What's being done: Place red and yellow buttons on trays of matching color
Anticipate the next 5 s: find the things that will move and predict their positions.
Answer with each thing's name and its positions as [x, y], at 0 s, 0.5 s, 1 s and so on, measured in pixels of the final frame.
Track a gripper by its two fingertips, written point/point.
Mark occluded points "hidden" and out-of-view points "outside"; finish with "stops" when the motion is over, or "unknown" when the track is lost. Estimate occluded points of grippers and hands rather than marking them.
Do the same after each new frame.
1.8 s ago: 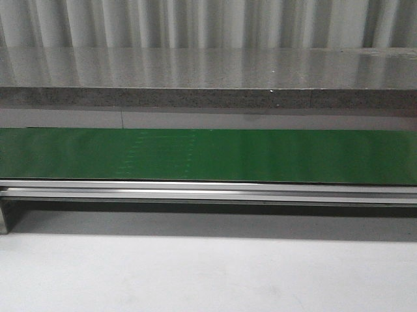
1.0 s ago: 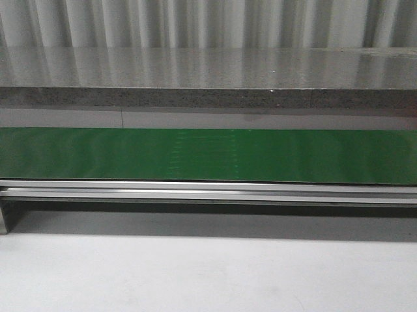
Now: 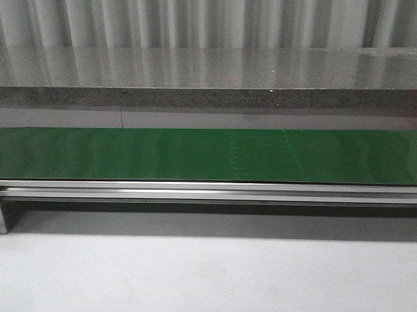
yellow push button: hidden hidden hidden hidden hidden hidden hidden hidden [6, 136] [32, 135] [62, 136]

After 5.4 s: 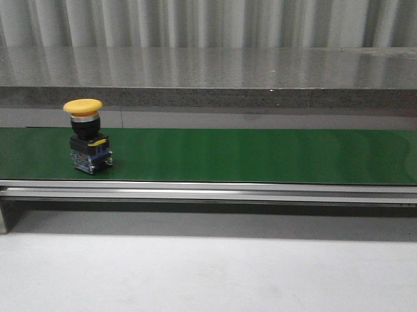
yellow push button: [88, 136] [124, 136] [159, 136] [192, 137] [225, 137] [257, 138] [293, 138] [329, 138] [351, 138] hidden hidden
red push button: hidden hidden hidden hidden hidden hidden hidden hidden [21, 137] [53, 137] [85, 137]

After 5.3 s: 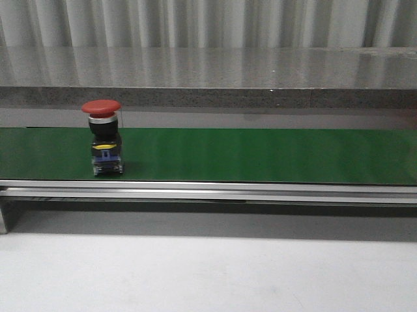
red push button: [105, 137] [138, 138] [173, 138] [207, 138] [241, 138] [277, 139] [313, 139] [350, 140] [387, 134] [412, 111] hidden
robot's right gripper: outside outside outside outside outside outside outside [392, 125]/outside [369, 124]/[396, 123] outside outside

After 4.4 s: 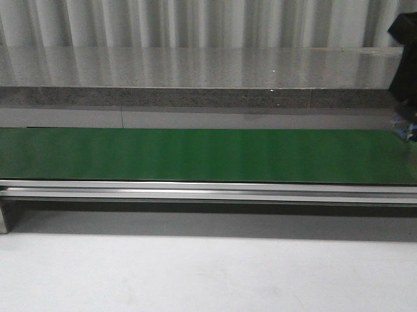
robot's right gripper: [403, 91]/outside outside outside outside outside outside outside outside outside outside outside

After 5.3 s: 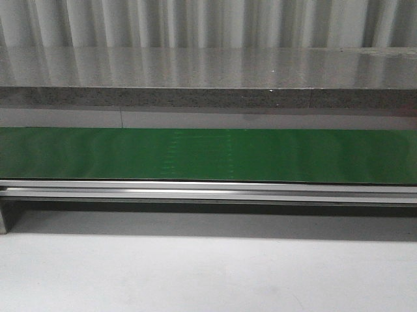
yellow push button: hidden hidden hidden hidden hidden hidden hidden [0, 133] [14, 129] [42, 127] [74, 127]

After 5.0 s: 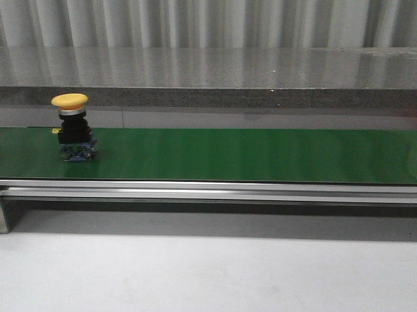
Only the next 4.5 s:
yellow push button: [74, 127] [104, 128] [135, 128] [166, 128] [199, 128] [232, 129] [264, 129] [295, 129] [327, 129] [347, 109]
red push button: hidden hidden hidden [0, 140] [23, 135] [47, 130] [74, 128] [103, 128] [133, 129] [163, 129]
robot's right gripper: outside outside outside outside outside outside outside [308, 53]/[352, 58] [322, 110]/[367, 107] [342, 101]/[368, 101]

